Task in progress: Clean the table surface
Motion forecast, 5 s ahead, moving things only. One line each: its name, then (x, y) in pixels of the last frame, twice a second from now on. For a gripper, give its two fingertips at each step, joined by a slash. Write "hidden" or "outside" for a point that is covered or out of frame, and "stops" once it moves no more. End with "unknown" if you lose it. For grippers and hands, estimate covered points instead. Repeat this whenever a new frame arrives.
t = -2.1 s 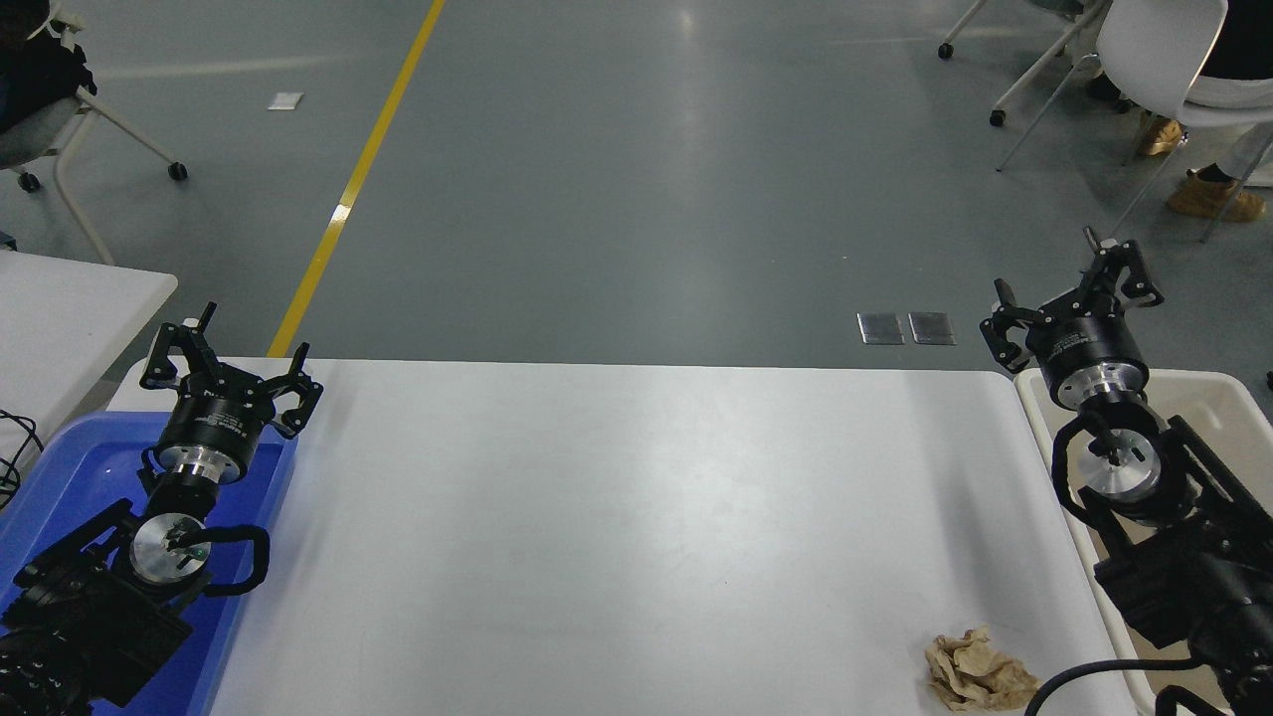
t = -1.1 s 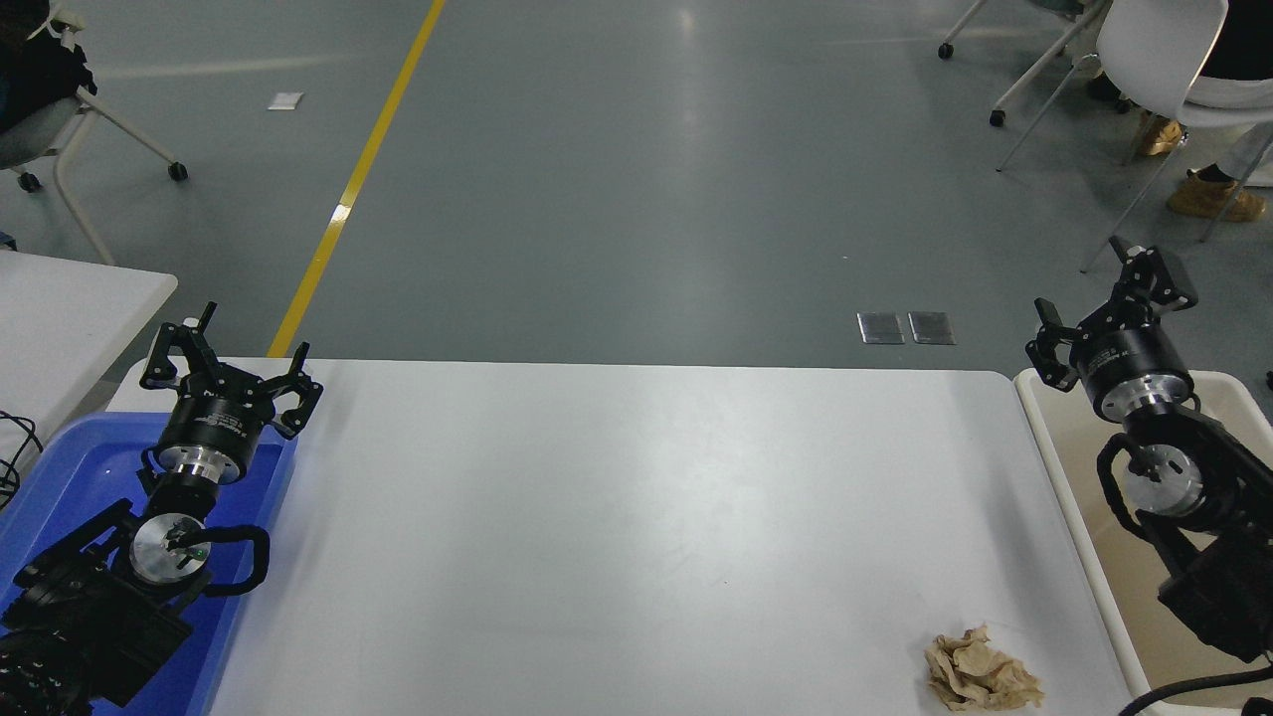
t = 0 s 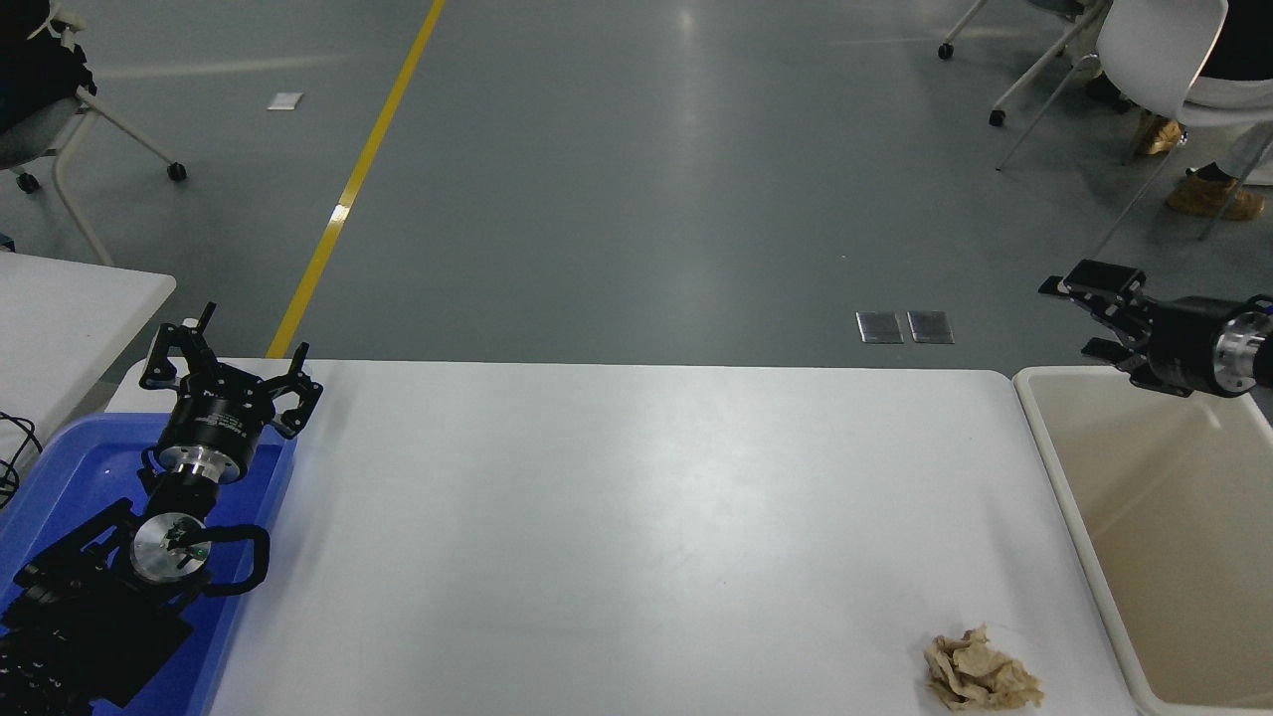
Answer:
crumpled brown paper: (983, 672) (983, 672) (983, 672) (983, 672) (983, 672) (983, 672) (988, 669) (995, 668) (986, 643) (933, 497) (881, 302)
robot's right gripper: (1041, 281)/(1077, 336) (1008, 388)/(1071, 400) (995, 552)/(1052, 530) (975, 639)/(1024, 604) (957, 684)/(1002, 645) outside/(1009, 682) (954, 700)/(999, 665) (952, 691)/(971, 678) (963, 665)/(963, 665) (884, 518)/(884, 518) (851, 304)/(851, 304)

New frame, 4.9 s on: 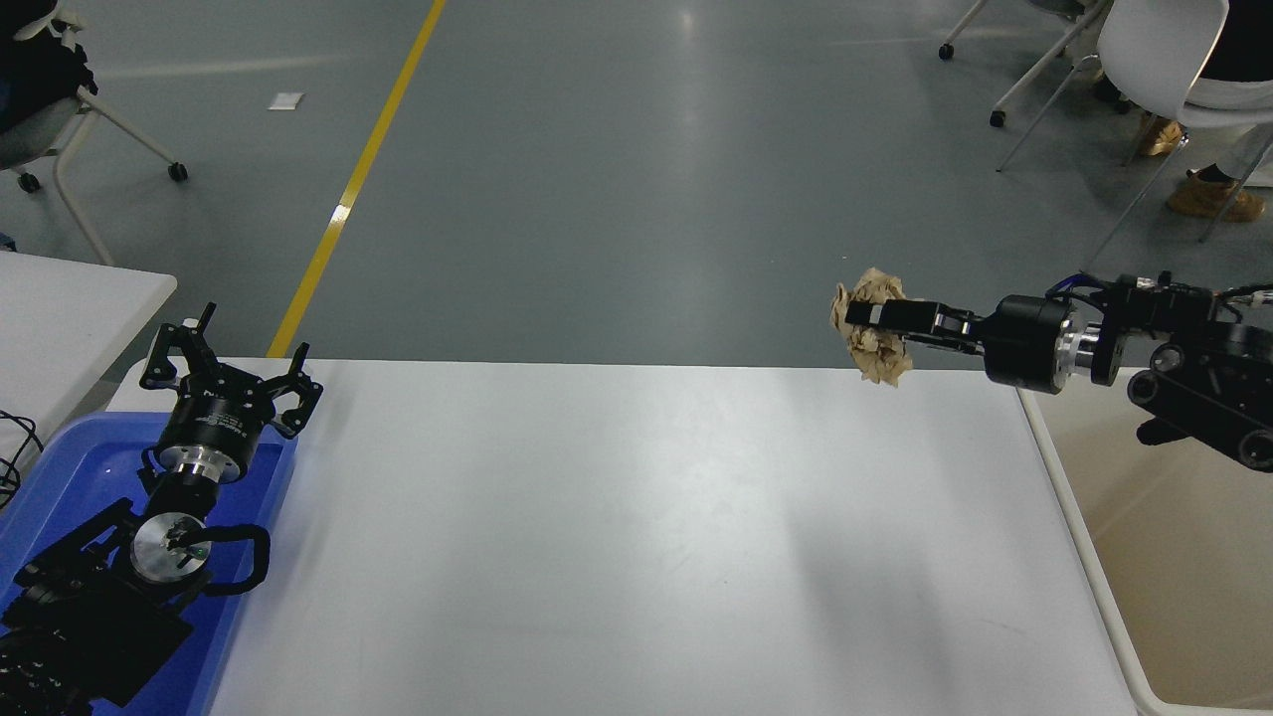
crumpled brown paper: (873, 326) (968, 213) (1135, 112) (1226, 133) (1259, 233) (1264, 350) (1251, 469) (1234, 517) (1237, 519) hidden hidden
robot's right gripper: (845, 351)/(845, 351) (966, 127)/(966, 127) (1151, 52)/(1151, 52) outside outside outside outside (1223, 477)/(1250, 511) (1213, 462)/(1270, 521) (1257, 354)/outside outside

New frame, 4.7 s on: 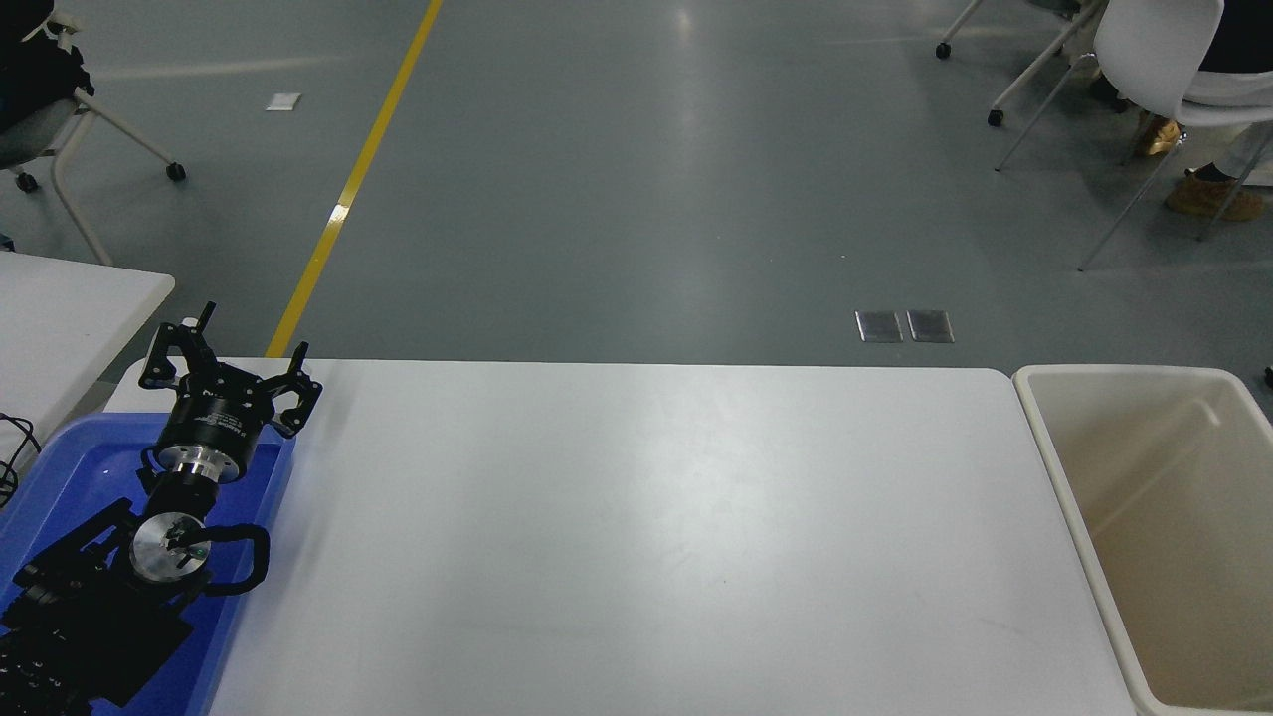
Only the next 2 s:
robot's right gripper: outside outside outside/(1212, 123) (1135, 148)/(1060, 212) (1062, 251)/(992, 300)

